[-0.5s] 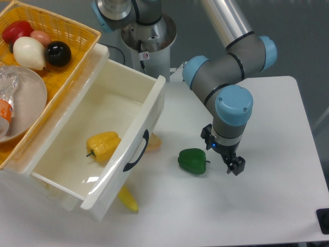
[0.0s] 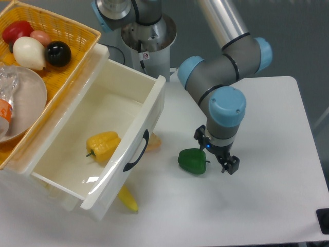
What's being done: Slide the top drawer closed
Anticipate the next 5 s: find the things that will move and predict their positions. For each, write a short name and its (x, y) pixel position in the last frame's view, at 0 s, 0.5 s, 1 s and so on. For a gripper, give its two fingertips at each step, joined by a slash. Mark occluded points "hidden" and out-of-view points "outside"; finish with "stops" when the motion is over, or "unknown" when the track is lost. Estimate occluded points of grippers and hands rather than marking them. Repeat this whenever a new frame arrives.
white top drawer with black handle: (101, 138) (101, 138) (101, 138) (101, 138) (100, 138) (97, 137) (93, 135) (87, 131) (78, 127) (69, 123) (61, 119)
yellow bell pepper: (103, 146) (103, 146) (103, 146) (103, 146) (103, 146) (100, 145) (97, 143) (91, 140) (84, 136) (75, 133) (67, 129)
gripper: (227, 171)/(208, 149) (217, 166)/(193, 150) (195, 178)/(179, 170) (168, 171)/(160, 167) (155, 166)/(152, 164) (150, 164)/(148, 163) (142, 159)/(140, 157) (133, 158)/(131, 156) (124, 156)/(121, 154) (115, 153)/(112, 151) (105, 148)/(103, 147)

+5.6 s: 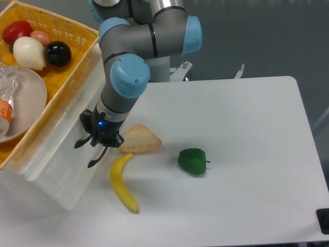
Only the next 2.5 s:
gripper: (95, 144)/(92, 142) (92, 144)/(89, 142) (105, 151)/(98, 145) (149, 171)/(123, 155) (198, 166)/(172, 150) (237, 158)/(215, 137)

